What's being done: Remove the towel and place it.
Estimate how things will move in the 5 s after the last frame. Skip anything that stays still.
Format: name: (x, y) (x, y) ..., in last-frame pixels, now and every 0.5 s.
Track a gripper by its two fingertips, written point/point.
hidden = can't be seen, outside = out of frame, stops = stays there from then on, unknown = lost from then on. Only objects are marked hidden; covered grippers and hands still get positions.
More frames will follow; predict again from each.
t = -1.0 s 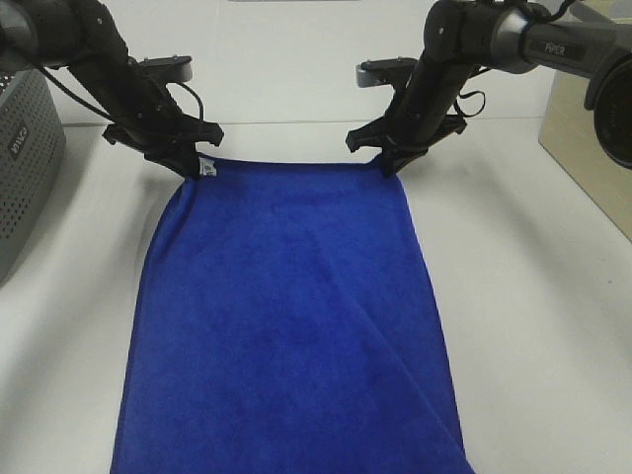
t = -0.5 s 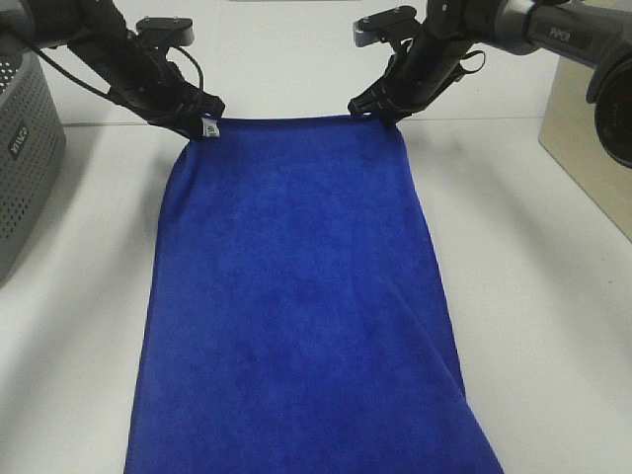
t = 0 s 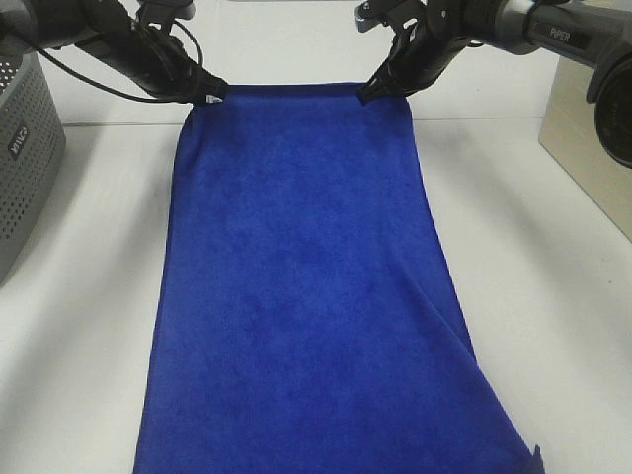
left gripper: (212, 100)/(223, 93) (230, 95)/(237, 89) (237, 112)/(244, 106) (239, 124)/(246, 118) (237, 126)/(244, 119) (199, 105)/(221, 103) (146, 77)/(189, 81) (64, 31)/(125, 41) outside outside outside
right gripper: (358, 95)/(364, 103) (362, 92)/(368, 100) (364, 102)/(369, 110) (361, 109)/(366, 116) (367, 128)/(374, 134) (391, 113)/(412, 115) (421, 86)/(462, 81) (478, 59)/(538, 50) (608, 108)/(630, 99) outside outside

